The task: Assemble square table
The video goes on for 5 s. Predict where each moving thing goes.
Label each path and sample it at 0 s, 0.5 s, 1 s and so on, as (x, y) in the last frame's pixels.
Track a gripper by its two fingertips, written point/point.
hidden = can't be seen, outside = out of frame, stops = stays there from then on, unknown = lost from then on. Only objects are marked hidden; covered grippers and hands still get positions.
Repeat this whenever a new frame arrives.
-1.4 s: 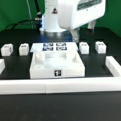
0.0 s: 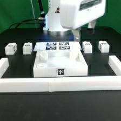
white square tabletop: (60, 63) (60, 63) (60, 63) (58, 64) (55, 65) (60, 65) (71, 66) (82, 67) (90, 68) stops
gripper: (77, 40)/(87, 34) (62, 44)/(65, 39) (60, 60)/(61, 53) (60, 58)/(61, 55) (60, 57)/(61, 56) (60, 57)/(61, 56) (76, 59)/(76, 59) (84, 61)/(84, 60) (88, 60)/(88, 59) (88, 62)/(87, 57) (88, 64)/(86, 56)

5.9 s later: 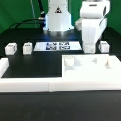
white table leg with tags: (104, 47) (104, 47) (104, 47) (104, 47) (104, 47) (104, 47) (104, 47) (104, 45) (102, 38) (101, 32) (102, 28)
gripper: (94, 51)/(98, 44) (98, 48)/(109, 42) (99, 42)/(116, 40) (101, 42)/(118, 40) (100, 40)/(116, 39) (99, 42)/(114, 41) (97, 45)/(111, 45) (100, 45)/(108, 45) (101, 45)/(107, 45) (99, 33)/(106, 33) (99, 27)/(106, 27)

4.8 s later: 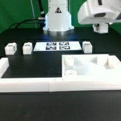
white table leg with tags: (101, 28) (103, 30) (107, 27) (109, 31) (111, 36) (113, 44) (114, 51) (114, 57) (114, 59) (114, 61) (114, 61)
gripper: (98, 28)/(106, 27) (100, 28)/(108, 27) (100, 21)/(109, 20) (105, 25)/(115, 24) (103, 28)/(113, 26) (106, 38)/(116, 37) (107, 46)/(117, 45) (108, 52)/(117, 51) (107, 55)/(117, 54) (103, 56)/(120, 53) (101, 56)/outside

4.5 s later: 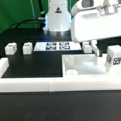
gripper: (103, 56)/(120, 53) (101, 56)/outside (101, 53)/outside (103, 58)/outside (107, 59)/outside (109, 58)/(120, 57) (106, 57)/(117, 59) (104, 56)/(112, 59) (102, 55)/(116, 60) (99, 56)/outside (102, 58)/outside

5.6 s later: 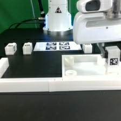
gripper: (105, 58)/(120, 56) (108, 57)/(119, 58) (110, 56)/(117, 59) (112, 55)/(118, 60) (106, 56)/outside (104, 57)/outside (111, 57)/outside (112, 57)/(119, 60) (113, 57)/(118, 62) (106, 57)/outside (103, 59)/outside

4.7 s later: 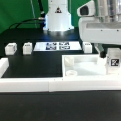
gripper: (105, 58)/outside (103, 60)/outside (108, 60)/(119, 59) (108, 58)/(117, 61) (111, 57)/(116, 60) (105, 56)/outside (100, 60)/outside (107, 59)/(119, 59) (107, 58)/(117, 59) (109, 57)/(115, 61) (112, 57)/(113, 61)

